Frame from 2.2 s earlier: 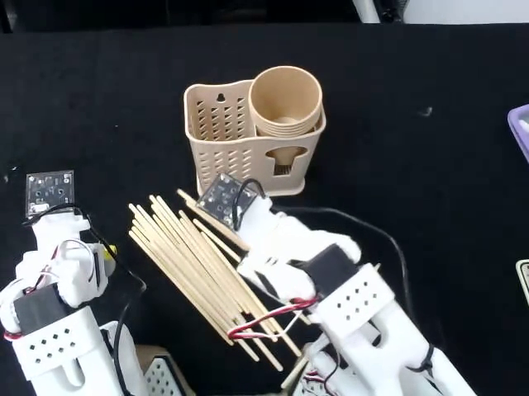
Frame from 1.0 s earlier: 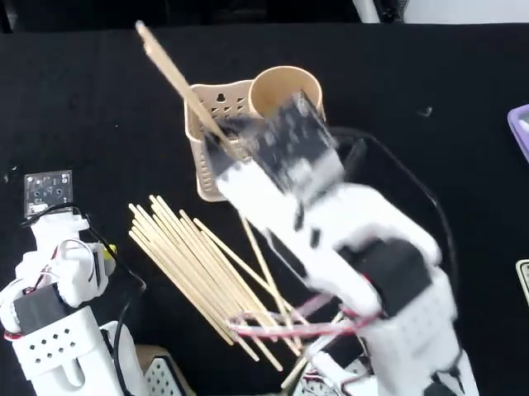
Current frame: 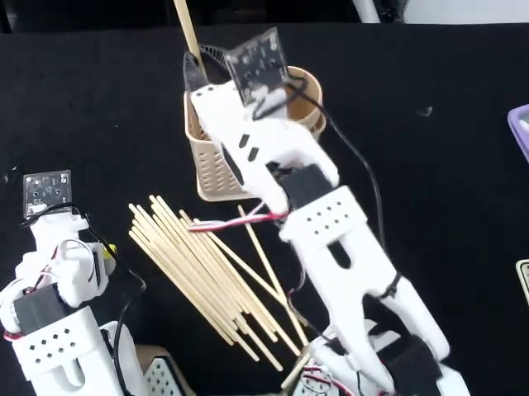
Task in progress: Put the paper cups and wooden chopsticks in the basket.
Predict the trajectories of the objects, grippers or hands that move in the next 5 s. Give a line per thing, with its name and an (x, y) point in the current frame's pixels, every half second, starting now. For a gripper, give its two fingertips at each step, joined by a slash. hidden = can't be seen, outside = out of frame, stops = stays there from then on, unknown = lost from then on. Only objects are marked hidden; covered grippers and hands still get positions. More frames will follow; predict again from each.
wooden chopstick: (198, 62) (212, 120) stops
wooden chopstick: (199, 69) (217, 114) (212, 125) stops
wooden chopstick: (181, 288) (181, 288) (181, 288) (181, 288) (182, 290) (173, 314) (166, 323) (164, 326) stops
wooden chopstick: (184, 267) (184, 267) (184, 267) (184, 267) (188, 271) (179, 280) (167, 281) (160, 278) (160, 278) (160, 278) (149, 281)
wooden chopstick: (189, 267) (189, 267) (189, 267) (189, 267) (194, 271) (183, 279) (171, 280) (164, 278) (164, 278) (164, 278) (154, 280)
wooden chopstick: (185, 283) (185, 283) (185, 283) (185, 283) (187, 285) (176, 294) (162, 294) (152, 289) (152, 289) (150, 290) (143, 289)
wooden chopstick: (187, 276) (187, 276) (187, 276) (187, 276) (190, 280) (180, 291) (167, 291) (158, 285) (158, 285) (157, 286) (149, 292)
wooden chopstick: (207, 304) (207, 304) (207, 304) (207, 304) (206, 305) (185, 296) (172, 291) (169, 291) (169, 291) (169, 291) (153, 293)
wooden chopstick: (197, 264) (197, 264) (197, 264) (197, 264) (197, 265) (179, 268) (167, 266) (164, 263) (164, 263) (166, 262) (177, 258)
wooden chopstick: (201, 275) (201, 275) (201, 275) (201, 275) (199, 275) (185, 279) (175, 280) stops
wooden chopstick: (231, 310) (231, 310) (231, 310) (231, 310) (232, 312) (234, 326) stops
left gripper: (89, 254)/(114, 248) (89, 254)/(114, 248) (81, 249)/(110, 242) (101, 257)/(145, 256) (134, 258)/(180, 254) (146, 255)/(174, 251) (137, 245)/(159, 241) (127, 238)/(152, 234) (122, 264)/(161, 262) (131, 275)/(168, 271) (132, 266)/(152, 262)
right gripper: (187, 52)/(199, 45) (199, 75)/(245, 64) (281, 153)/(332, 112) (331, 209)/(369, 200) (324, 213)/(352, 208) (320, 214)/(345, 211) (318, 215)/(342, 212) stops

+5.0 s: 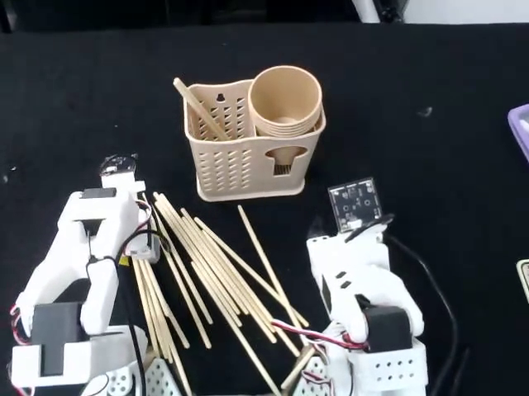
wooden chopstick: (149, 281) (150, 281) (142, 255) (130, 228) (121, 213) (114, 192) (106, 150) (103, 128) (94, 116) (72, 111) (36, 90)
wooden chopstick: (154, 280) (153, 281) (147, 255) (136, 228) (126, 211) (118, 192) (109, 152) (107, 130) (98, 119) (76, 113) (40, 90)
wooden chopstick: (143, 289) (145, 289) (138, 264) (128, 238) (119, 226) (112, 211) (112, 200) (116, 199) stops
wooden chopstick: (149, 292) (150, 292) (142, 265) (131, 235) (124, 219) (119, 203) (126, 207) (124, 209) (116, 210) (107, 212) (106, 213)
wooden chopstick: (153, 293) (154, 291) (147, 264) (139, 235) (131, 221) (132, 213) (136, 211) (136, 211) (134, 212) (130, 214) (129, 211)
left gripper: (132, 266)/(152, 262) (137, 265)/(150, 262) (130, 239)/(143, 236) (114, 212)/(127, 208) (105, 197)/(118, 193) (101, 178)/(115, 174) (101, 153)/(116, 148) (96, 117)/(110, 111) (83, 105)/(97, 99) (59, 103)/(75, 96) (21, 83)/(31, 73)

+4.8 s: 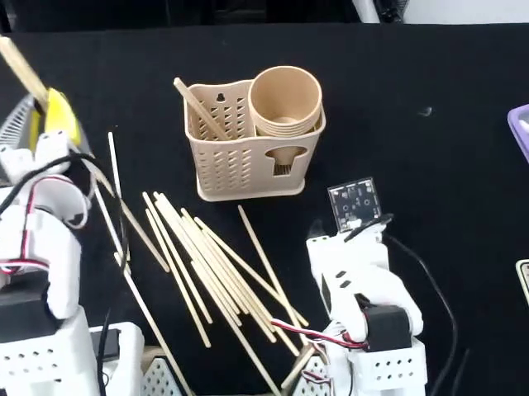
wooden chopstick: (331, 326) (331, 326) (331, 326) (331, 326) (331, 326) (331, 326) (331, 326) (331, 326) (331, 326) (326, 326) (324, 307)
wooden chopstick: (49, 100) (17, 76) (145, 64) (210, 78) (234, 110) (239, 116) stops
wooden chopstick: (53, 101) (20, 73) (149, 63) (214, 79) (237, 111) (242, 117) stops
wooden chopstick: (129, 215) (130, 205) (133, 204) (136, 204) stops
left gripper: (35, 96)/(50, 88) (0, 64)/(2, 51) (129, 44)/(142, 39) (190, 42)/(213, 42) (204, 52)/(238, 54) (139, 121)/(175, 120) (88, 180)/(124, 177) (91, 203)/(121, 200) (93, 226)/(119, 223) (97, 228)/(122, 225) (99, 229)/(125, 226)
right gripper: (317, 218)/(341, 214) (317, 218)/(341, 214) (317, 219)/(341, 215) (317, 219)/(341, 215) (317, 219)/(341, 215) (321, 210)/(348, 205) (328, 213)/(358, 211) (339, 242)/(370, 244) (350, 270)/(382, 277) (347, 268)/(365, 272) (338, 246)/(348, 248)

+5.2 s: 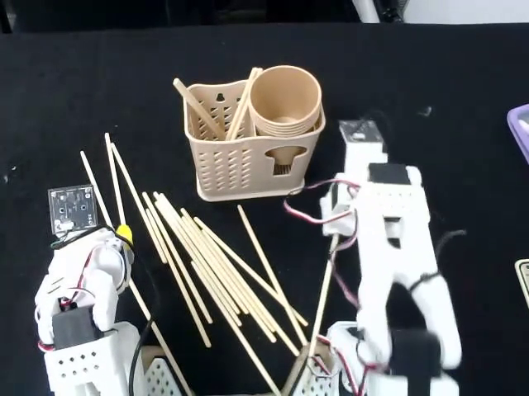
wooden chopstick: (274, 275) (274, 275) (274, 275) (274, 275) (274, 275) (274, 275) (274, 275) (274, 275) (273, 276) (271, 278) (263, 280)
wooden chopstick: (324, 294) (300, 230) (275, 166) (253, 87) (232, 69) (237, 98) (247, 115) stops
left gripper: (99, 229)/(125, 225) (103, 233)/(128, 230) (107, 237)/(131, 235) (109, 239)/(133, 238) stops
right gripper: (332, 233)/(343, 234) (306, 168)/(317, 166) (279, 104)/(292, 98) (264, 26)/(278, 20) (237, 9)/(250, 7) (223, 40)/(250, 35) (225, 123)/(266, 110) (243, 241)/(272, 220) (253, 295)/(276, 275) (256, 297)/(278, 278) (259, 290)/(270, 280)

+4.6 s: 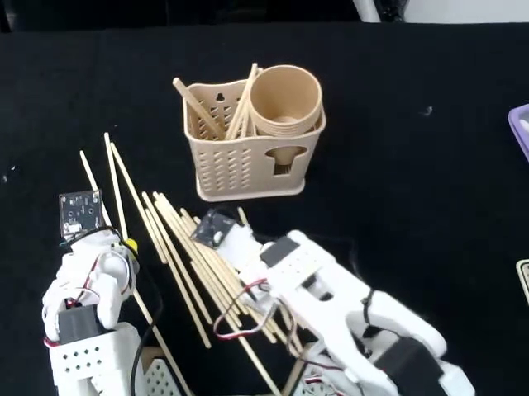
wooden chopstick: (271, 279) (261, 280) (263, 251) (282, 181) (269, 122) (236, 70) (220, 73) (228, 92) (241, 113) (243, 117) (243, 117)
wooden chopstick: (251, 272) (250, 275) (250, 244) (266, 156) (256, 93) (233, 51) (218, 60) (225, 85) (237, 111) (239, 116) (239, 116)
left gripper: (110, 241)/(134, 240) (110, 241)/(134, 240) (110, 241)/(134, 240) (107, 241)/(131, 240) (107, 241)/(131, 240) (107, 241)/(131, 240) (107, 241)/(131, 240) (101, 234)/(126, 232) (93, 226)/(120, 222) (90, 235)/(130, 229) (96, 260)/(138, 250)
right gripper: (256, 298)/(278, 279) (260, 288)/(268, 280) (266, 260)/(274, 253) (278, 184)/(290, 177) (259, 119)/(274, 113) (226, 60)/(242, 57) (213, 75)/(226, 72) (252, 124)/(275, 116) (303, 177)/(339, 162) (316, 221)/(340, 214) (318, 233)/(340, 227)

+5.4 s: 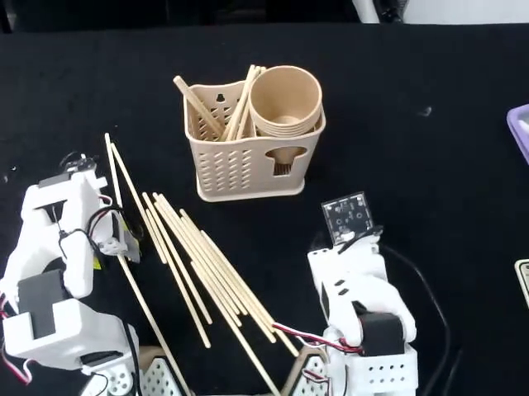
wooden chopstick: (153, 324) (153, 324) (154, 318) (156, 303) (157, 288) (158, 285) (158, 285) (156, 287) (139, 283) (111, 232) (111, 206)
wooden chopstick: (106, 213) (106, 213) (105, 205) (101, 185) (98, 166) stops
wooden chopstick: (139, 203) (139, 203) (139, 203) (139, 203) (139, 203) (139, 203) (138, 203) (134, 202) (130, 197) stops
left gripper: (101, 269)/(138, 262) (113, 271)/(139, 268) (117, 270)/(136, 268) (112, 243)/(130, 239) (107, 215)/(124, 211) (117, 228)/(140, 223) (141, 264)/(169, 258) (140, 273)/(162, 269) (131, 265)/(142, 263) (107, 224)/(118, 222) (106, 204)/(117, 201)

